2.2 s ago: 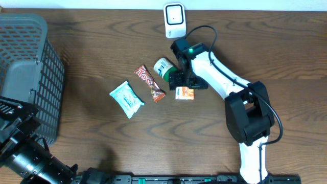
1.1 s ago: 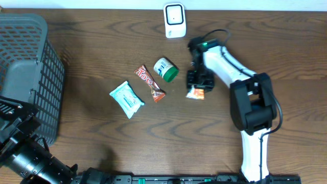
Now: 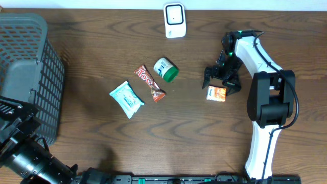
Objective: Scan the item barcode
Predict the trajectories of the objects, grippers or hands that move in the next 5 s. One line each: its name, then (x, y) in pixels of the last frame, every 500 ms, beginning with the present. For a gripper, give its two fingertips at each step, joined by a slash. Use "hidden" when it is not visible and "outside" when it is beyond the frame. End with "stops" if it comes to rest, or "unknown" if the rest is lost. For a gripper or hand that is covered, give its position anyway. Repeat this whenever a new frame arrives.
small orange and white packet: (216, 94) (218, 93) (220, 93) (216, 96) (207, 99) (193, 99) (185, 95) (184, 71) hidden hidden hidden
robot's right gripper: (204, 87)/(225, 94) (205, 91)/(226, 98) (212, 90)/(227, 93) (214, 86)/(226, 88) (200, 96)/(210, 99) (185, 98)/(194, 101) (176, 92)/(186, 93) (177, 69)/(188, 68) (174, 24)/(187, 22) (174, 0)/outside (174, 10)/(185, 10)

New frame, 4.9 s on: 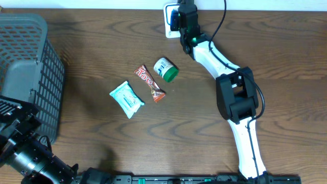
small orange and white packet: hidden hidden hidden (262, 54) (314, 82) (325, 103) hidden hidden (325, 107) stops
robot's right gripper: (174, 10)/(184, 10) (176, 10)/(187, 10) (200, 19)/(211, 18) (265, 48)/(279, 50) (319, 74)/outside (319, 86)/outside (279, 49)/(292, 69) (184, 57)/(196, 61) (165, 40)/(165, 40) (165, 46)/(165, 46) (159, 61)/(159, 61)

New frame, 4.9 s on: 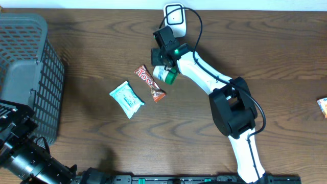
white-labelled jar with green lid: (165, 74) (165, 78) (166, 82) (166, 83) (166, 84) (166, 85) (162, 86) (157, 82) stops
red-brown candy bar: (150, 83) (149, 84) (148, 85) (148, 85) (148, 85) (148, 85) (148, 85) (146, 84) (144, 84) stops
robot's right gripper: (158, 57)/(158, 57) (163, 72)/(163, 72) (150, 61)/(171, 57) (156, 63)/(177, 74) (159, 69)/(175, 88) (158, 75)/(170, 96) (161, 76)/(170, 96) (151, 64)/(167, 80) (142, 72)/(162, 81) (137, 75)/(159, 82) (142, 80)/(165, 84)

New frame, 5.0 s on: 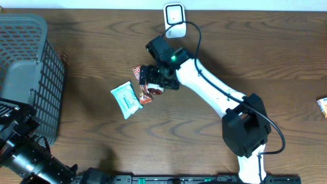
white-labelled jar with green lid: (156, 83) (157, 82) (157, 83) (157, 83) (163, 84) (179, 86) (189, 88) (188, 90) (188, 91) (190, 91) (187, 90)
robot's right gripper: (142, 80)/(165, 84) (157, 68)/(181, 69) (152, 73)/(172, 74) (149, 75)/(166, 79) (149, 77)/(161, 81) (164, 80)/(177, 82) (187, 84)/(201, 82) (175, 93)/(193, 90) (170, 86)/(194, 83) (180, 85)/(203, 75) (187, 87)/(200, 67)

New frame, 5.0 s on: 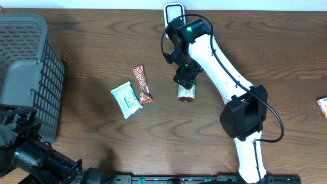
white-labelled jar with green lid: (187, 90) (190, 90) (191, 91) (190, 92) (190, 93) (188, 95) (180, 102) (174, 105) (178, 104) (176, 104) (175, 105)
robot's right gripper: (187, 87)/(200, 67) (185, 95)/(195, 75) (184, 99)/(193, 80) (185, 101)/(193, 81) (186, 102)/(193, 85) (180, 103)/(193, 90) (165, 108)/(185, 101) (158, 104)/(179, 99) (167, 104)/(189, 102) (163, 104)/(184, 108) (161, 106)/(184, 113)

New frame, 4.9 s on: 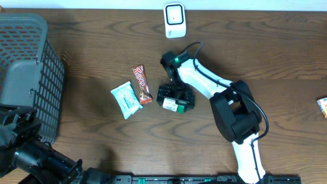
white-labelled jar with green lid: (174, 105) (176, 105) (175, 108) (174, 115) (172, 100) (170, 81) (169, 44) (169, 18) (174, 8) (174, 9) hidden
robot's right gripper: (161, 106)/(184, 112) (164, 106)/(182, 111) (162, 111)/(180, 116) (160, 117)/(178, 127) (157, 114)/(174, 123) (152, 79)/(167, 83) (152, 45)/(169, 41) (158, 24)/(176, 18) (163, 10)/(181, 5) (163, 12)/(181, 7) (176, 16)/(196, 10)

